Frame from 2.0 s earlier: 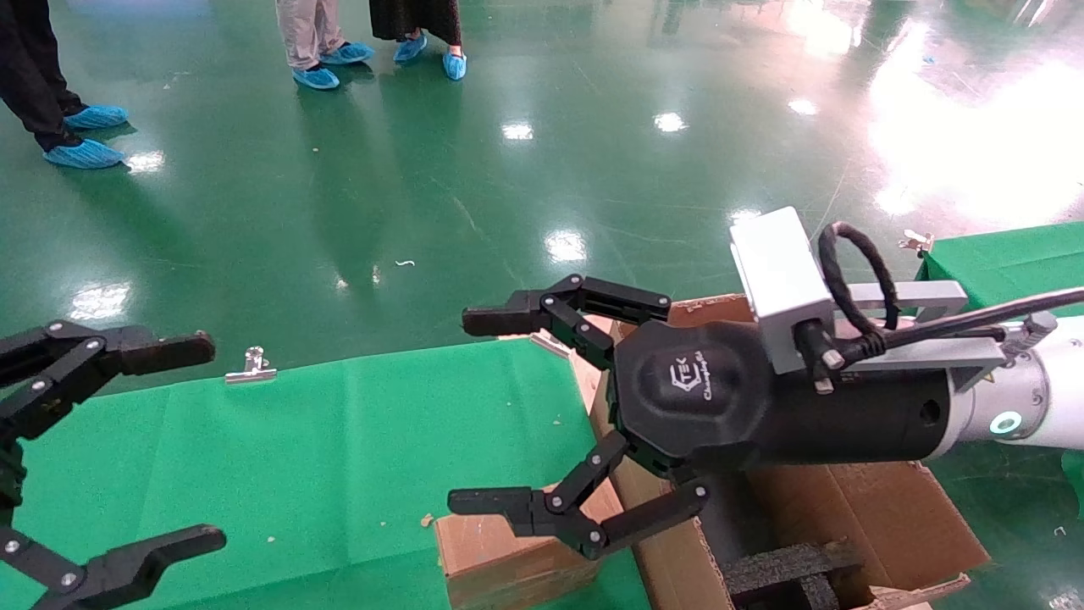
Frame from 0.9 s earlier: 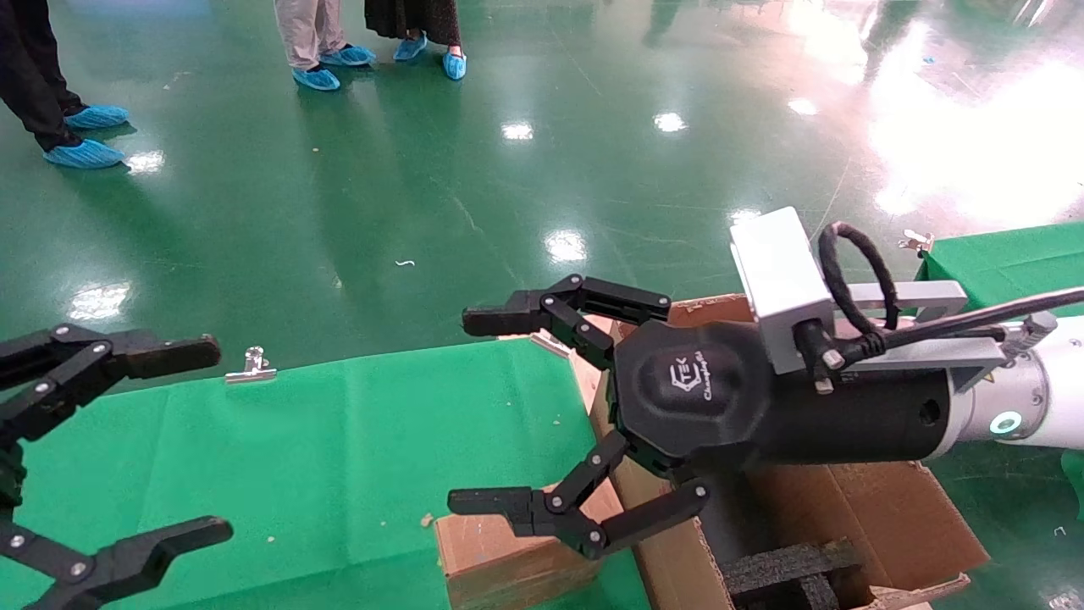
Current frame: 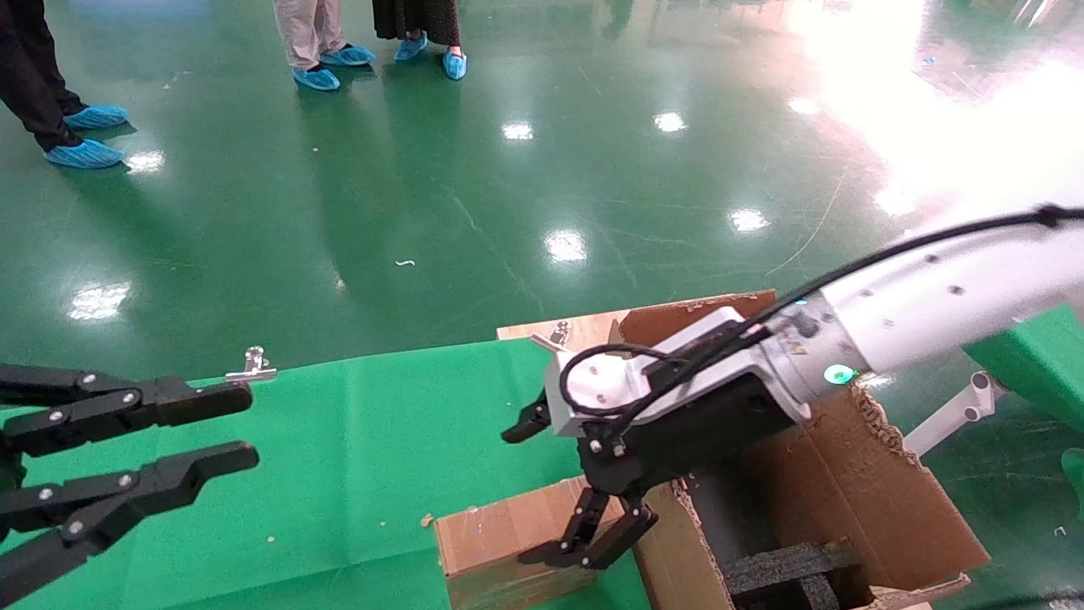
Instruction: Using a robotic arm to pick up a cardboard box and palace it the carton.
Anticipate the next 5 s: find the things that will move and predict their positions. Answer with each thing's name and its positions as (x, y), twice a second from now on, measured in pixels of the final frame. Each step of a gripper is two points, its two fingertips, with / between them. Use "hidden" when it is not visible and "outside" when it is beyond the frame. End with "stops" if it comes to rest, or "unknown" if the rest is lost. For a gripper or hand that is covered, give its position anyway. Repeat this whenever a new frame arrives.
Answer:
small brown cardboard box: (525, 547) (525, 547) (525, 547) (525, 547) (525, 547) (532, 556) (530, 505) (548, 338) (635, 279) (791, 347) (859, 406)
robot's left gripper: (165, 471)/(159, 407) (168, 442)/(167, 431) (168, 441)/(167, 433) (168, 442)/(167, 430) (166, 466)/(160, 410) (147, 513)/(137, 379) (130, 536)/(120, 367) stops
robot's right gripper: (516, 546)/(501, 449) (551, 551)/(520, 472) (560, 559)/(520, 486) (558, 563)/(517, 492) (553, 560)/(518, 499) (541, 548)/(523, 517) (538, 459)/(530, 442) (580, 285)/(574, 268) (700, 267)/(695, 251) (825, 348)/(822, 332) (859, 374)/(861, 362)

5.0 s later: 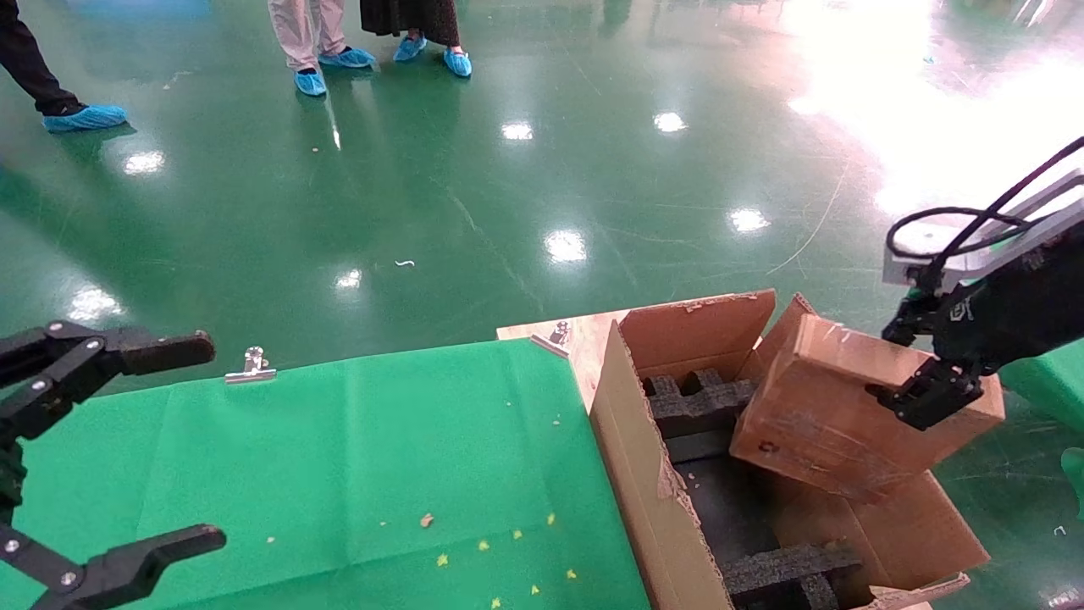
small brown cardboard box: (864, 410) (851, 407) (843, 398) (849, 411) (855, 417) (839, 424) (825, 431) (818, 444) (812, 457) (806, 470) (805, 473)
robot's right gripper: (859, 373)/(862, 361) (857, 366)/(864, 359) (853, 360)/(861, 355) (857, 373)/(866, 369) (861, 378)/(871, 375) (839, 386)/(849, 384) (822, 396)/(831, 393) (809, 412)/(818, 409) (803, 440)/(812, 437) (798, 459)/(807, 456) (797, 462)/(807, 459)

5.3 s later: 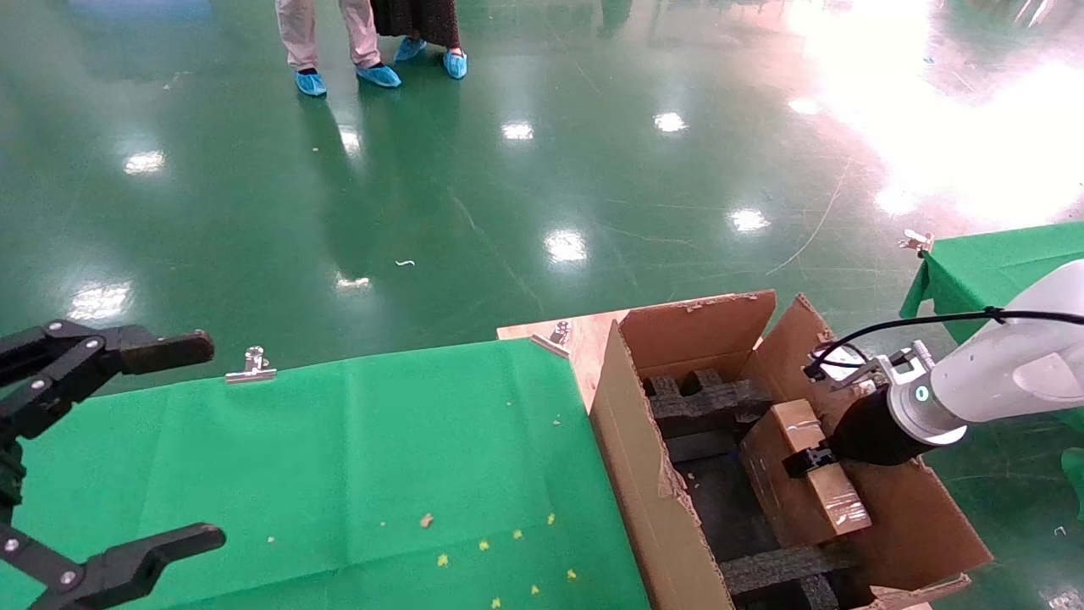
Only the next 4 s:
small brown cardboard box: (805, 474) (801, 473) (779, 498) stops
robot's right gripper: (795, 462)/(810, 457) (788, 459)/(819, 449) (774, 403)/(820, 386) (698, 284)/(743, 258) (635, 252)/(677, 221) (601, 267)/(641, 233) (510, 308)/(545, 261) (453, 351)/(481, 280) (446, 407)/(463, 301)

